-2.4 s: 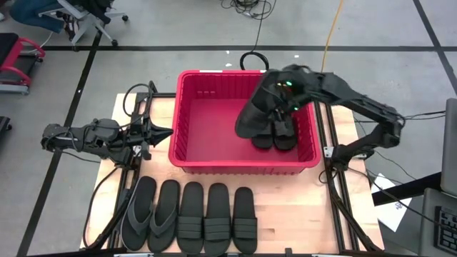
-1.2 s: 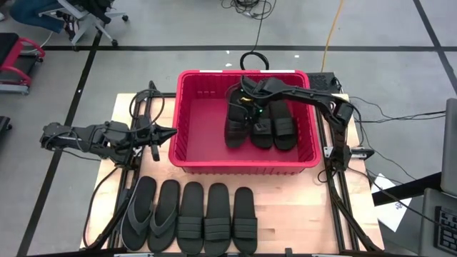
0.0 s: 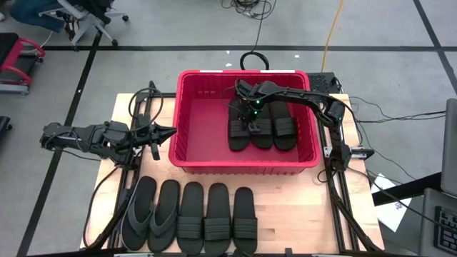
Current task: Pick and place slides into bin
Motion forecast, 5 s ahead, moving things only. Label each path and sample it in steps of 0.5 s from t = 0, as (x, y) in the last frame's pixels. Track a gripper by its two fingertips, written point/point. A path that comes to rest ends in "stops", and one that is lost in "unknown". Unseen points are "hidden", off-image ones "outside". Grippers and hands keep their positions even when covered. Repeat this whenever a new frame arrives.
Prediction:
robot's left gripper: (177, 130)/(178, 131) (177, 130)/(178, 131) (177, 130)/(178, 131) (178, 132)/(178, 133) (178, 133)/(178, 134) (178, 136)/(178, 137) (178, 136)/(179, 137) (179, 142)/(179, 144) (210, 156)/(210, 156) (245, 181)/(245, 181) (231, 217)/(231, 217)
robot's right gripper: (242, 129)/(240, 124) (238, 125)/(236, 119) (241, 137)/(241, 137) (239, 141)/(239, 141) (241, 133)/(241, 133) (237, 113)/(237, 113) (252, 89)/(252, 89) (251, 116)/(251, 116) (270, 129)/(270, 129) (296, 145)/(296, 145) (298, 143)/(298, 143)

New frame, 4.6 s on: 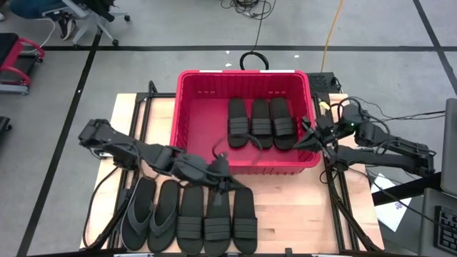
black slide sandal: (244, 221) (244, 221) (244, 221) (244, 221) (244, 221) (244, 221) (246, 223) (239, 218) (223, 155) (209, 112) (211, 114)
robot's left gripper: (243, 189)/(243, 189) (229, 219)/(229, 219) (244, 218)/(242, 225) (243, 214)/(242, 228) (242, 217)/(241, 230) (244, 223)/(243, 229) (247, 231)/(247, 231) (234, 227)/(234, 227) (221, 158)/(221, 158) (204, 113)/(204, 113) (209, 124)/(209, 124)
robot's right gripper: (295, 147)/(295, 147) (296, 140)/(296, 140) (295, 140)/(295, 140) (295, 147)/(295, 147) (295, 147)/(295, 147) (295, 147)/(295, 147) (295, 147)/(295, 147) (294, 148)/(294, 148) (291, 142)/(291, 142) (288, 125)/(288, 125) (295, 114)/(295, 114)

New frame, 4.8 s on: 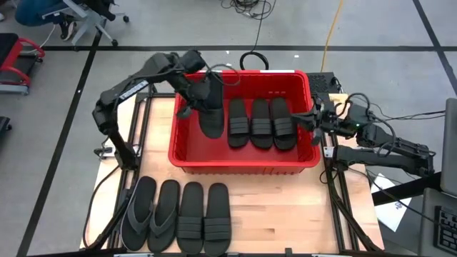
black slide sandal: (211, 105) (211, 128) (214, 124) (215, 122) (216, 120) (217, 120) (217, 120) (216, 121) stops
robot's left gripper: (207, 115)/(207, 115) (208, 133)/(208, 133) (212, 128)/(212, 128) (215, 123)/(215, 123) (215, 122)/(215, 122) (216, 124)/(216, 124) (217, 120)/(217, 121) (216, 120)/(216, 125) (219, 123)/(218, 126) (220, 121)/(219, 124) (220, 119)/(220, 122)

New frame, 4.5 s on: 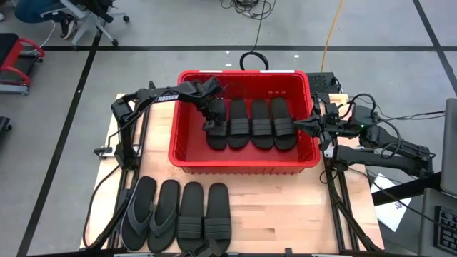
robot's left gripper: (220, 121)/(219, 124) (220, 119)/(220, 122) (218, 117)/(219, 124) (221, 99)/(223, 110) (223, 84)/(223, 85) (224, 132)/(224, 132) (226, 178)/(226, 178) (195, 192)/(195, 192) (194, 178)/(194, 178) (199, 171)/(199, 171) (195, 188)/(195, 188)
robot's right gripper: (294, 123)/(294, 123) (293, 123)/(293, 123) (293, 123)/(293, 123) (293, 126)/(293, 126) (292, 131)/(292, 131) (295, 145)/(295, 145) (292, 149)/(292, 149) (267, 151)/(267, 151) (248, 178)/(248, 178) (241, 200)/(239, 197) (235, 193)/(231, 187)

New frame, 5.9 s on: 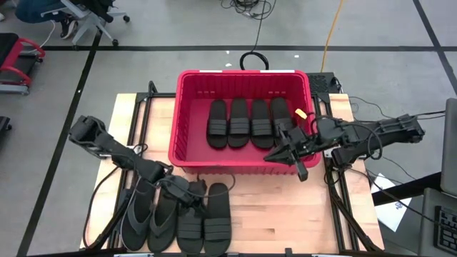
black slide sandal: (218, 219) (218, 219) (218, 219) (219, 220) (226, 210) (230, 188) (237, 170) (242, 170) (244, 163) (247, 154) (252, 142)
robot's left gripper: (209, 217)/(209, 219) (210, 219)/(208, 228) (210, 224)/(209, 230) (212, 232)/(212, 232) (216, 223)/(216, 223) (222, 204)/(222, 204) (234, 175)/(234, 175) (235, 182)/(235, 182) (237, 184)/(237, 184) (246, 158)/(246, 158) (250, 145)/(250, 145)
robot's right gripper: (266, 159)/(265, 158) (265, 165)/(264, 165) (265, 166)/(265, 165) (265, 166)/(265, 165) (265, 182)/(265, 181) (278, 173)/(278, 173) (273, 193)/(273, 193) (262, 180)/(260, 173) (260, 175)/(256, 162) (264, 168)/(263, 157) (267, 155)/(269, 142)

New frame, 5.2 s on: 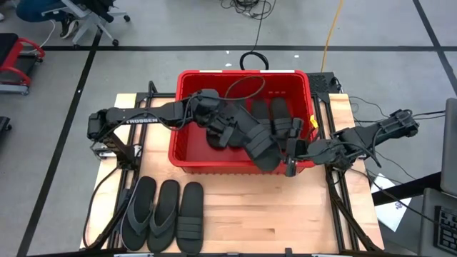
black slide sandal: (253, 138) (252, 139) (250, 142) (266, 125) (279, 123) stops
robot's left gripper: (250, 139)/(250, 139) (250, 143)/(250, 143) (249, 144)/(249, 144) (232, 123)/(230, 126) (196, 98)/(193, 105) (189, 92)/(187, 99) (188, 84)/(186, 90) stops
robot's right gripper: (268, 150)/(271, 138) (264, 138)/(268, 128) (259, 137)/(259, 136) (279, 119)/(279, 119) (286, 116)/(286, 116) (288, 117)/(288, 117) (289, 120)/(289, 120) (286, 129)/(288, 125) (285, 135)/(289, 129) (278, 136)/(281, 131) (279, 132)/(281, 128)

